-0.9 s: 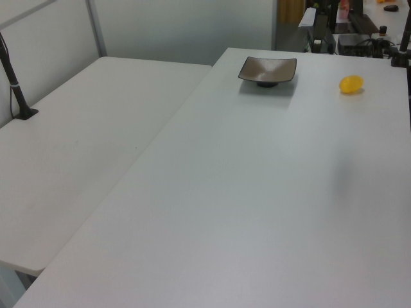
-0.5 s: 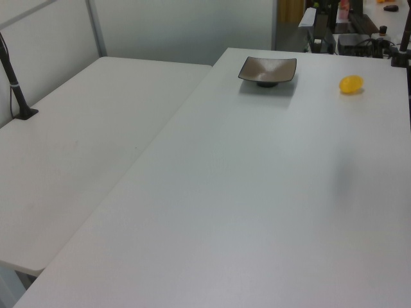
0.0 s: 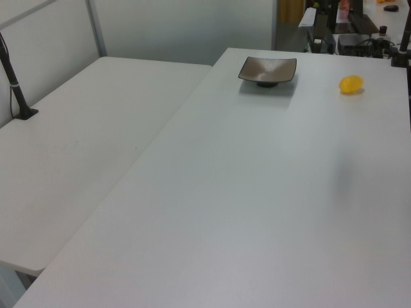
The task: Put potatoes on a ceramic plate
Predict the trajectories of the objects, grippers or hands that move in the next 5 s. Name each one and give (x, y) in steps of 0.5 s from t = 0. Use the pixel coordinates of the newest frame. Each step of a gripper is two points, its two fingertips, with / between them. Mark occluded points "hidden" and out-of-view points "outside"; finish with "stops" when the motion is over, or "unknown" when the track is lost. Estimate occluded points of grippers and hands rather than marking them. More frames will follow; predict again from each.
gripper: (318, 40)/(316, 52) (322, 42)/(325, 54) (328, 45)/(330, 56) (335, 45)/(335, 56) (351, 25)/(354, 35) (352, 23)/(356, 35) (345, 41)/(354, 53) (342, 64)/(354, 76) (340, 70)/(352, 83) (343, 76)/(354, 90) (344, 83)/(352, 92)

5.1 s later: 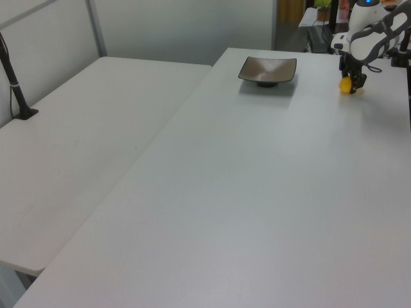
yellow potato: (351, 84) (356, 72) (344, 41) (322, 39) (299, 40) (280, 57) (270, 70) stops
gripper: (344, 83)/(352, 92) (350, 72)/(357, 80) (341, 42)/(342, 49) (320, 40)/(317, 47) (297, 40)/(292, 47) (279, 55)/(274, 63) (270, 67)/(264, 76) (271, 63)/(263, 75) (278, 35)/(269, 48) (321, 12)/(316, 16) (346, 13)/(337, 17)

